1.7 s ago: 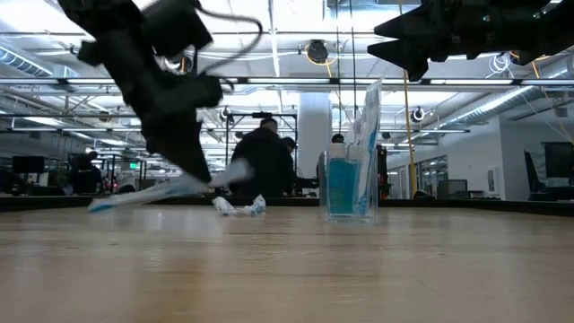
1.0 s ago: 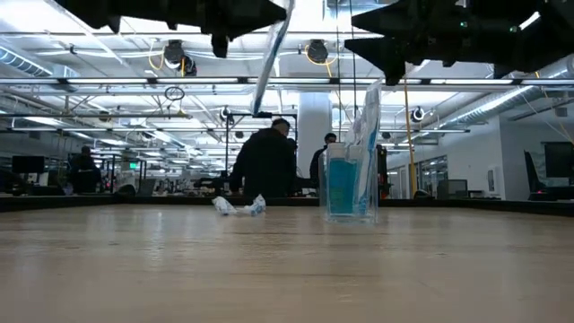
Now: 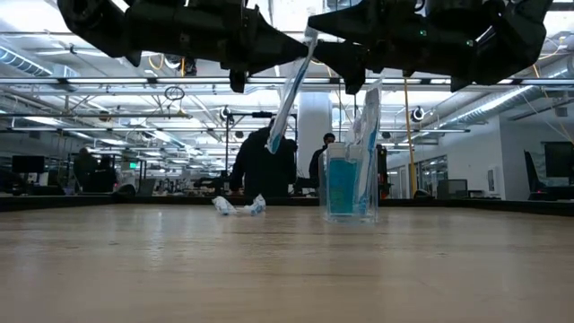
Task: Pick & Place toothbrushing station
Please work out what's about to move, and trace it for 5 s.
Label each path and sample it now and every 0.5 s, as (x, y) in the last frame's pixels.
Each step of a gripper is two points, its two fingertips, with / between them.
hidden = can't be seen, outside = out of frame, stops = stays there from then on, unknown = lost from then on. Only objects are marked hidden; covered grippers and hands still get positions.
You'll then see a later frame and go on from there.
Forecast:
wrapped blue and white toothbrush: (293, 89) (302, 83) (322, 89) (359, 112) (362, 142) (363, 136) (367, 124) (364, 146) stops
robot's left gripper: (306, 52)/(306, 52) (311, 48)/(311, 47) (308, 31)/(309, 26) (301, 54)/(305, 46) (300, 62)/(304, 54) (299, 64)/(304, 56) (296, 78)/(301, 70) (296, 79)/(301, 72) (282, 110)/(289, 104) (216, 182)/(227, 179) (208, 210)/(235, 205)
robot's right gripper: (316, 30)/(311, 49) (314, 40)/(313, 45) (337, 28)/(336, 28) (360, 63)/(359, 64) (361, 97)/(360, 98) (363, 90)/(361, 95) (374, 70)/(366, 86) (394, 112)/(386, 126) (422, 49)/(407, 74) (406, 31)/(396, 50) (405, 37)/(396, 56)

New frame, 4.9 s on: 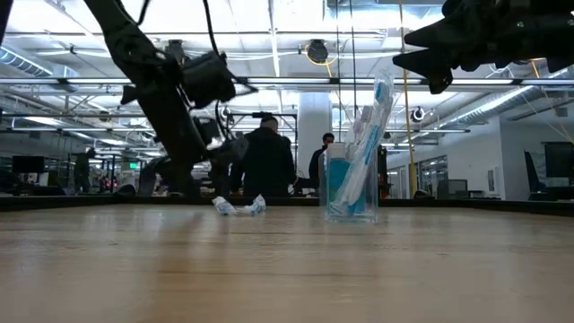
wrapped blue and white toothbrush: (226, 207) (216, 205) (206, 203) (236, 164) (276, 114) (315, 65) (321, 44) (322, 46) (323, 55) (325, 64) (335, 43)
robot's left gripper: (207, 201)/(231, 196) (208, 216)/(228, 215) (213, 211)/(215, 211) (251, 119)/(251, 119) (299, 40)/(299, 39) (325, 57)/(326, 56) (324, 42)/(325, 41) (325, 44)/(325, 43) (329, 67)/(330, 66) (329, 67)/(330, 65) (320, 54)/(321, 50)
robot's right gripper: (405, 38)/(396, 56) (405, 37)/(396, 56) (405, 38)/(396, 57) (399, 35)/(392, 53) outside/(379, 11) outside/(350, 17) (368, 1)/(359, 24) (359, 1)/(354, 22) (353, 3)/(347, 23) (350, 13)/(349, 17) outside

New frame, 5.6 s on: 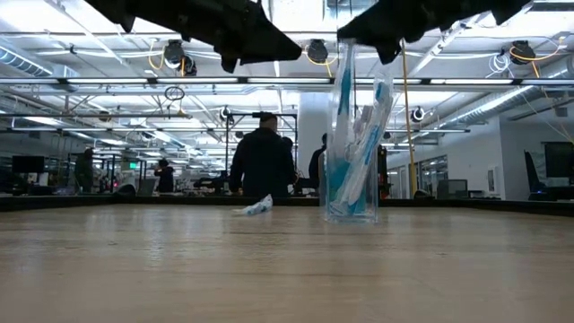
wrapped blue and white toothbrush: (342, 112) (335, 144) (336, 138) (342, 135) (344, 134) stops
wrapped blue and white toothbrush: (256, 207) (256, 207) (256, 207) (256, 207) (256, 207) (256, 207) (255, 208) (257, 207) (238, 147) (270, 50) (302, 11)
wrapped blue and white toothbrush: (368, 148) (340, 153) (333, 155) stops
robot's left gripper: (298, 53)/(300, 51) (294, 65)/(296, 63) (294, 66)/(295, 64) (294, 66)/(295, 64) (290, 75)/(292, 72) (253, 137)/(257, 136) (248, 205)/(268, 202) (237, 222)/(250, 221) (225, 169)/(226, 169) (264, 37)/(265, 36) (298, 27)/(299, 26)
robot's right gripper: (344, 37)/(344, 39) (327, 81)/(327, 82) (331, 64)/(330, 70) (350, 70)/(346, 81) (361, 1)/(355, 21) (355, 3)/(349, 24) (356, 5)/(349, 24) (355, 5)/(349, 25) (357, 22)/(352, 39) (352, 11)/(347, 29) outside/(331, 3)

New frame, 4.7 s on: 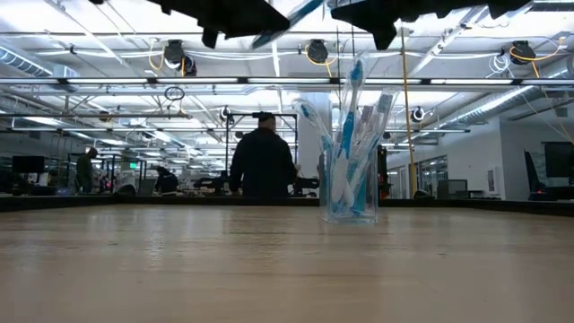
wrapped blue and white toothbrush: (347, 134) (347, 134) (347, 134) (347, 134) (347, 134) (349, 134) (353, 135) (369, 137) (376, 138) stops
wrapped blue and white toothbrush: (300, 13) (303, 11) (306, 9) (309, 7) (309, 11) (350, 16) (381, 29) (368, 78) (361, 120) (358, 125) (350, 125)
robot's left gripper: (285, 25)/(285, 24) (296, 23)/(297, 22) (294, 17)/(295, 16) (293, 21)/(294, 19) (291, 27)/(293, 25) (282, 44)/(293, 33) (280, 56)/(293, 45) (278, 67)/(291, 57) (277, 69)/(290, 59) stops
robot's right gripper: outside/(337, 18) outside/(332, 8) outside/(331, 9) outside outside outside outside (367, 41)/(366, 41) (358, 86)/(358, 87) (352, 102)/(351, 104) (358, 59)/(353, 73)

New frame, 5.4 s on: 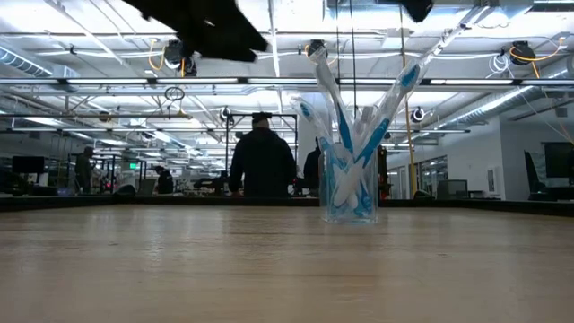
robot's left gripper: (259, 58)/(270, 48) (164, 28)/(159, 10) (160, 80)/(151, 65) (140, 86)/(125, 70) stops
robot's right gripper: outside outside outside/(438, 22) outside/(459, 22) (469, 47)/(449, 64) (469, 77)/(450, 93) stops

